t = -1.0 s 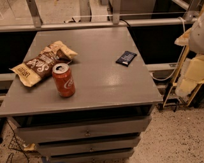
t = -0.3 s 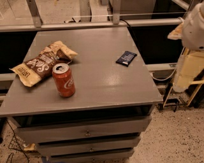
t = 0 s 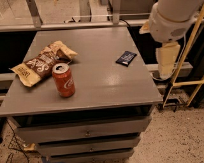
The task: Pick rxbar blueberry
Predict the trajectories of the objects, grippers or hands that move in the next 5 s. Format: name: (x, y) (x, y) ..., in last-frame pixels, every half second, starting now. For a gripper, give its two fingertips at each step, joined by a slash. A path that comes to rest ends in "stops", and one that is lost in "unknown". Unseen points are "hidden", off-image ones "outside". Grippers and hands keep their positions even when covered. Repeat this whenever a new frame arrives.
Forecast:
dark blue rxbar blueberry: (127, 59) (127, 59) (127, 59) (127, 59) (127, 59) (127, 59) (127, 59) (127, 59) (127, 59) (124, 58) (121, 51)
robot gripper: (140, 32)/(164, 78) (123, 30)/(155, 65) (121, 28)/(154, 63) (116, 29)/(151, 60) (112, 33)/(145, 58) (108, 39)/(141, 59) (110, 42)/(141, 61) (114, 47)/(141, 62) (120, 53)/(139, 63) (122, 52)/(132, 58) (119, 45)/(129, 52)

